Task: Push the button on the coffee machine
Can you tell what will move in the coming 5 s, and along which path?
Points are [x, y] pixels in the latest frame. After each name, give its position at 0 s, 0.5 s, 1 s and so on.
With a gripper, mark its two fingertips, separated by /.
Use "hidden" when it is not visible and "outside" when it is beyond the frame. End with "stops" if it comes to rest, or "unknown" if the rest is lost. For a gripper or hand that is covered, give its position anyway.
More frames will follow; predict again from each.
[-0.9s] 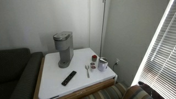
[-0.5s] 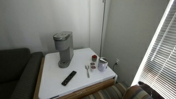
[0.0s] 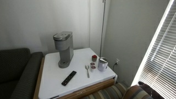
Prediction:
gripper: outside outside outside [44, 3]/[31, 2] [51, 4]/[37, 4] [59, 8]/[46, 8] [61, 13]/[54, 13] [61, 17]/[60, 17] [60, 21]/[60, 21] [61, 25]/[61, 25] [61, 27]/[61, 27]

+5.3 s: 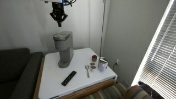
gripper: [60, 27]/[60, 27] [60, 29]/[60, 29] [60, 35]/[59, 35] [60, 35]/[59, 35] [59, 36]/[59, 36] [59, 35]/[59, 35] [59, 35]/[59, 35] [60, 32]/[60, 32] [59, 26]/[59, 26] [59, 24]/[59, 24] [61, 24]/[57, 23]

